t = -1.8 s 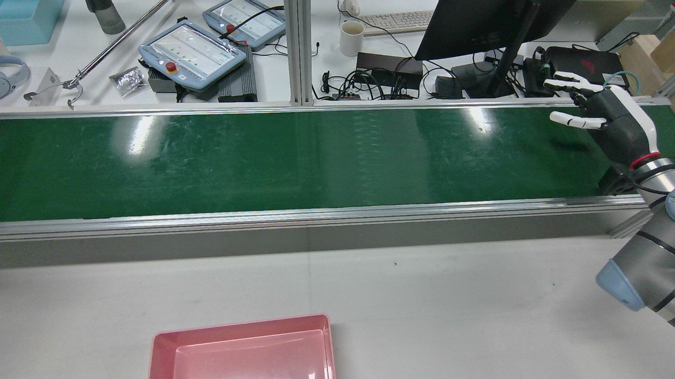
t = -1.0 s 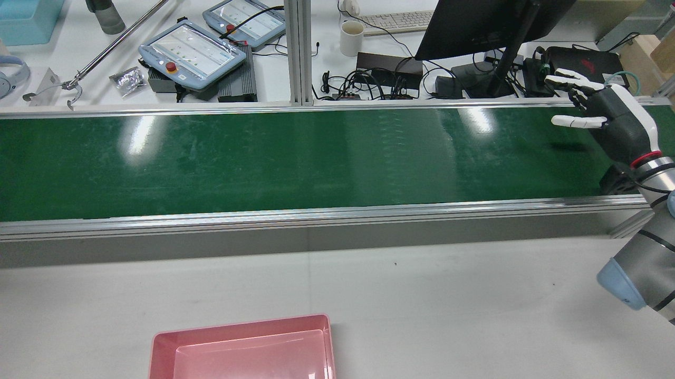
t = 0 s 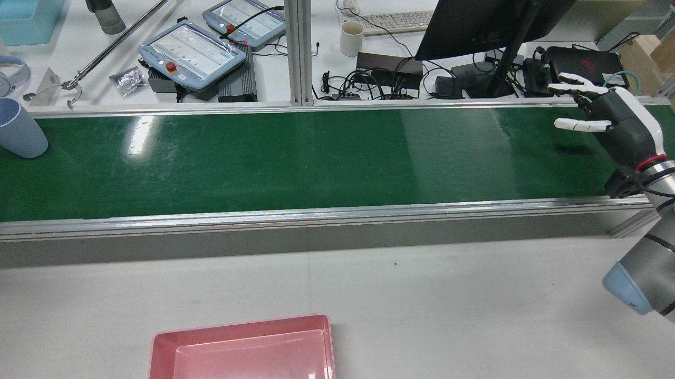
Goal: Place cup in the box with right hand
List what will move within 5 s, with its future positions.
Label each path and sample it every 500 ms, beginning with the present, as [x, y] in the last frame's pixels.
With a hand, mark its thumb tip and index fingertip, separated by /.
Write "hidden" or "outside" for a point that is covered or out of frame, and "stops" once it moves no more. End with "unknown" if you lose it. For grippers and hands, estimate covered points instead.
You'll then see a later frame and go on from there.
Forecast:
blue plastic cup: [18, 128] [27, 127] [66, 126] [102, 125] [132, 124] [153, 123] [190, 122] [215, 121] [250, 120] [282, 120] [302, 119]
five-fingered robot hand: [556, 123]/[548, 86] [555, 123]/[547, 87] [555, 122]/[547, 88] [563, 128]/[548, 90] [567, 131]/[548, 90] [563, 132]/[546, 92] [559, 131]/[546, 96] [559, 128]/[548, 97] [557, 125]/[547, 96] stops
human hand on the left: outside outside [327, 14]/[315, 14] [327, 13]/[315, 13] [327, 13]/[315, 12] [327, 14]/[315, 13] outside [362, 4]/[357, 13] [365, 4]/[360, 11] stops

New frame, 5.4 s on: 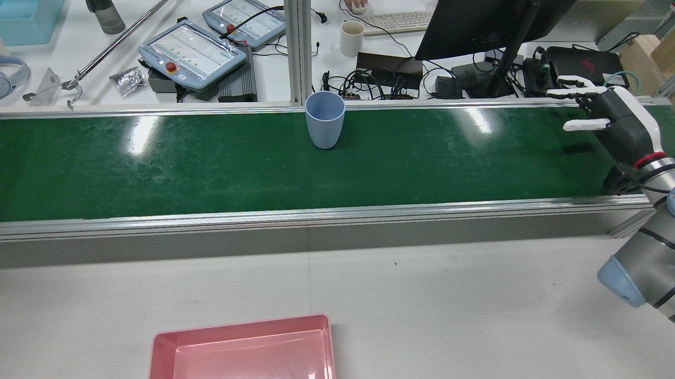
blue plastic cup: [325, 119] [356, 118] [376, 117] [405, 116] [437, 116] [456, 116] [475, 115] [498, 115] [519, 114] [541, 114] [559, 112]

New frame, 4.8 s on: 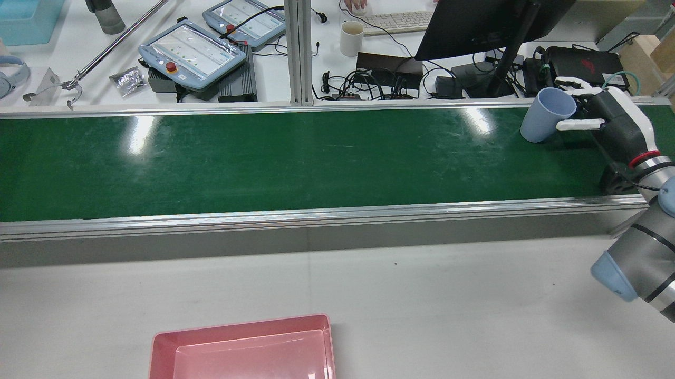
blue plastic cup: [548, 114] [574, 110] [589, 100] [577, 81] [459, 147] [391, 218] [323, 289] [293, 322] [289, 322] [285, 359] [250, 374]
five-fingered robot hand: [557, 126]/[553, 93] [567, 116]/[556, 90] [580, 103]/[572, 77] [571, 92]/[554, 55] [450, 181]/[419, 119] [382, 256]/[358, 193] [314, 331]/[297, 268] [290, 321]/[284, 284] [287, 321]/[262, 276] [288, 328]/[259, 291] [327, 290]/[294, 248]
human hand on the left: [367, 3]/[362, 8] [368, 3]/[362, 8] [383, 3]/[379, 7] [413, 8]/[411, 17] [412, 7]/[408, 15] [411, 8]/[407, 16] [410, 9]/[406, 18] [413, 11]/[410, 19] [399, 7]/[395, 15] [371, 3]/[365, 9] [367, 3]/[361, 9]

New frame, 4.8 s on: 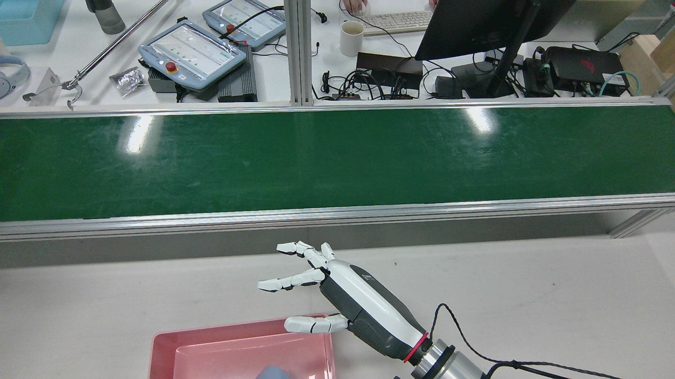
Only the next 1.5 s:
blue plastic cup: [274, 376] [214, 371] [188, 369] [186, 370]
five-fingered robot hand: [286, 324]/[258, 285] [388, 239]/[348, 192] [468, 179]/[422, 135] [604, 108]/[556, 78]
human hand on the left: [367, 3]/[361, 9] [368, 2]/[361, 7] [362, 5]/[355, 12] [330, 13]/[321, 17]

